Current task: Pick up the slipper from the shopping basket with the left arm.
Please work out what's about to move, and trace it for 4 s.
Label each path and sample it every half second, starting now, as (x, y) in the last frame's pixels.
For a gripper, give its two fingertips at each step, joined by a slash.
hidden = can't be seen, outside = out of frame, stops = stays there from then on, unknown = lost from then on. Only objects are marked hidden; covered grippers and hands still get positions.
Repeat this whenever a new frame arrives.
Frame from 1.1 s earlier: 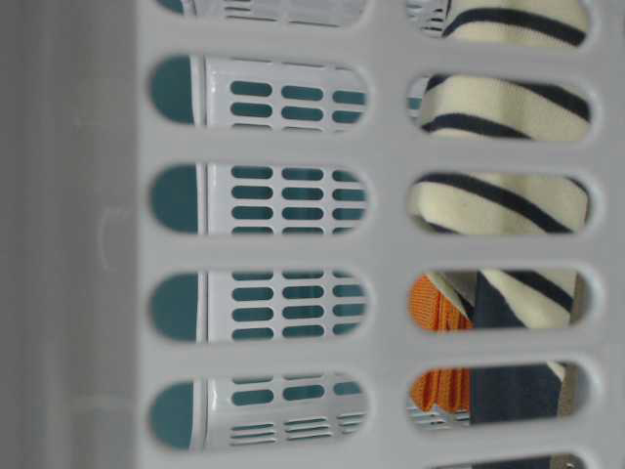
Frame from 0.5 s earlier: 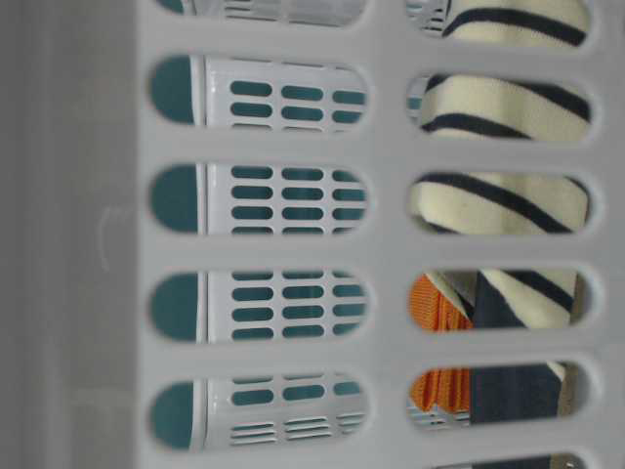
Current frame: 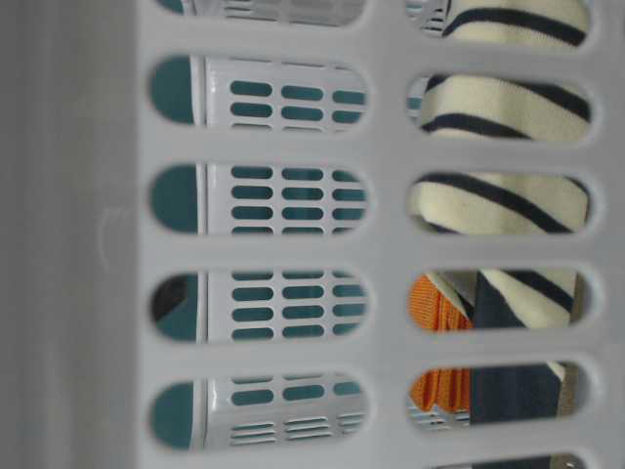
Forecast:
black robot gripper: (203, 260)/(122, 230) (322, 175)/(277, 152) (488, 179)/(451, 148) outside outside outside outside outside outside

